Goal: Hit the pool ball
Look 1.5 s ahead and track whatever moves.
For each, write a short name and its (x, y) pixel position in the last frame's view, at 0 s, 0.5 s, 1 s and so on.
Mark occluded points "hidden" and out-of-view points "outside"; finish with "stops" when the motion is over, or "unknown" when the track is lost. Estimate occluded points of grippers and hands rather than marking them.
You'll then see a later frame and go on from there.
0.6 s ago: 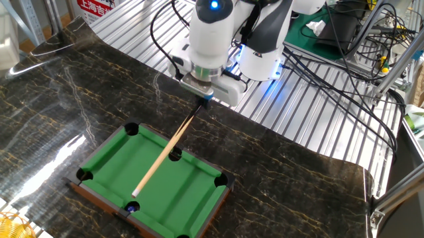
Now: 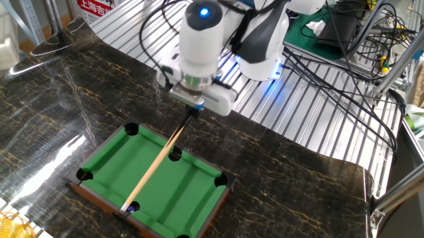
wooden pool cue: (160, 158) (152, 164) stops

